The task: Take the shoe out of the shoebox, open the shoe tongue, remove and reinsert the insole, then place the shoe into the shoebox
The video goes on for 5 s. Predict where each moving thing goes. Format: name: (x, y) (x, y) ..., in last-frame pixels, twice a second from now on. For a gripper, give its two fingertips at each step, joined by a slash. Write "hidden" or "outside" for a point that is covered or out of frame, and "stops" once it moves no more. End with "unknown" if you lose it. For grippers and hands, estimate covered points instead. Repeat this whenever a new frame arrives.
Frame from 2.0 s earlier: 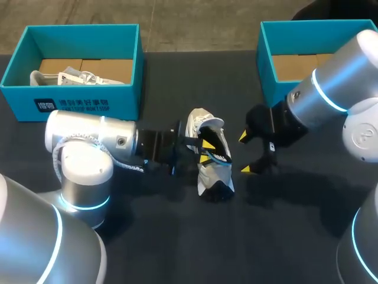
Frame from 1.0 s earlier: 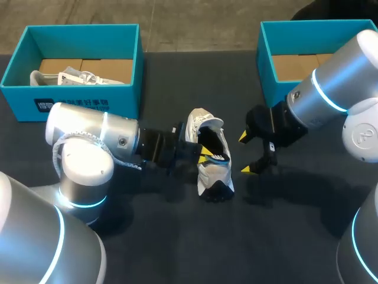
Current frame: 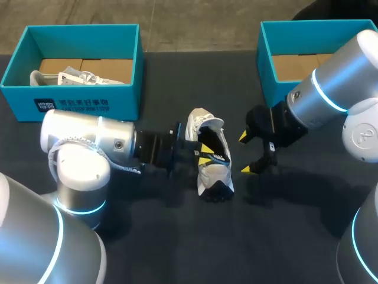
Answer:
robot's left gripper: (213, 151)/(211, 158) (211, 154)/(211, 155) (212, 144)/(209, 155) (211, 156)/(211, 158) (210, 155)/(210, 156) (212, 135)/(206, 159) (205, 141)/(204, 144) (202, 147)/(201, 147) (203, 135)/(202, 135) (206, 126)/(205, 126) (206, 122)/(205, 122)
robot's right gripper: (245, 171)/(242, 144) (245, 171)/(242, 144) (245, 171)/(242, 144) (245, 171)/(242, 144) (245, 171)/(242, 144) (245, 171)/(242, 144) (245, 171)/(242, 144) (250, 169)/(248, 142) (266, 155)/(263, 127) (279, 136)/(274, 108) (286, 127)/(281, 99)

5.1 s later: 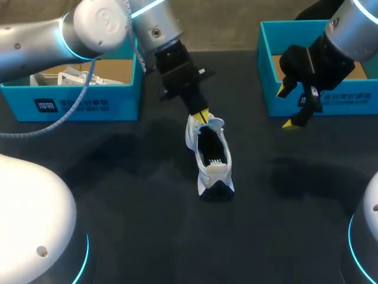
robot's left gripper: (206, 122)/(206, 122) (204, 121)/(204, 121) (208, 113)/(208, 113) (214, 129)/(214, 129) (215, 144)/(214, 144) (215, 158)/(214, 158) (219, 159)/(218, 159) (213, 164)/(212, 164) (220, 155)/(220, 155) (219, 167)/(219, 167) (218, 162)/(218, 162)
robot's right gripper: (287, 127)/(281, 99) (301, 125)/(295, 97) (324, 121)/(319, 93) (332, 122)/(327, 94) stops

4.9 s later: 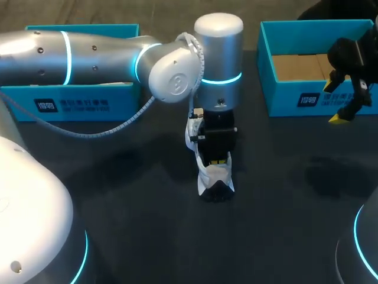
robot's left gripper: (217, 166)/(217, 166) (222, 163)/(221, 163) (219, 170)/(219, 170) (216, 168)/(216, 168) (217, 176)/(216, 176) (216, 164)/(216, 164) (210, 166)/(210, 166) (213, 157)/(212, 157) (209, 140)/(208, 140) (214, 142)/(199, 144) (222, 143)/(192, 145)

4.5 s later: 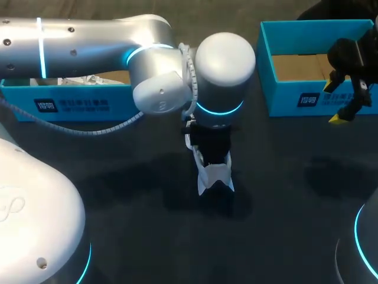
robot's left gripper: (214, 142)/(199, 144) (222, 143)/(192, 145) (220, 135)/(190, 139) (221, 117)/(191, 122) (214, 116)/(193, 119) (216, 130)/(196, 132) (215, 124)/(201, 125) (213, 133)/(203, 134) (212, 126)/(202, 129) (212, 133)/(202, 140) (218, 125)/(195, 142)

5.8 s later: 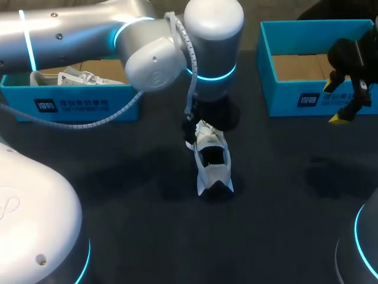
white sneaker with black heel: (210, 154) (210, 154) (210, 154) (210, 154) (210, 154) (210, 154) (209, 145) (204, 127) (195, 106) (188, 90) (185, 78)
robot's left gripper: (212, 121)/(193, 142) (202, 123)/(196, 152) (206, 139)/(212, 170) (217, 155)/(222, 185) (217, 172)/(220, 197) (214, 181)/(217, 196) (214, 185)/(215, 191) (207, 163)/(207, 169) (192, 147)/(191, 152) (183, 125)/(181, 129) (176, 108)/(174, 112)

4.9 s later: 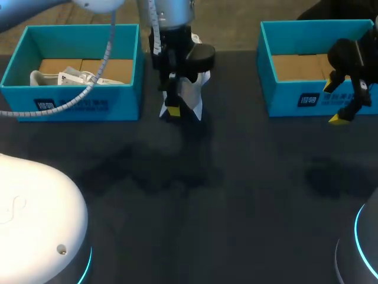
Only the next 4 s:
white sneaker with black heel: (186, 80) (184, 77) (172, 74) (144, 63) (114, 54) (74, 45) (45, 33) (26, 21) (31, 9)
robot's left gripper: (178, 110)/(176, 114) (175, 106)/(173, 110) (164, 105)/(162, 109) (128, 89)/(124, 92) (95, 79)/(91, 82) (58, 71)/(55, 75) (32, 59)/(29, 62) (19, 44)/(17, 47) (27, 31)/(27, 34)

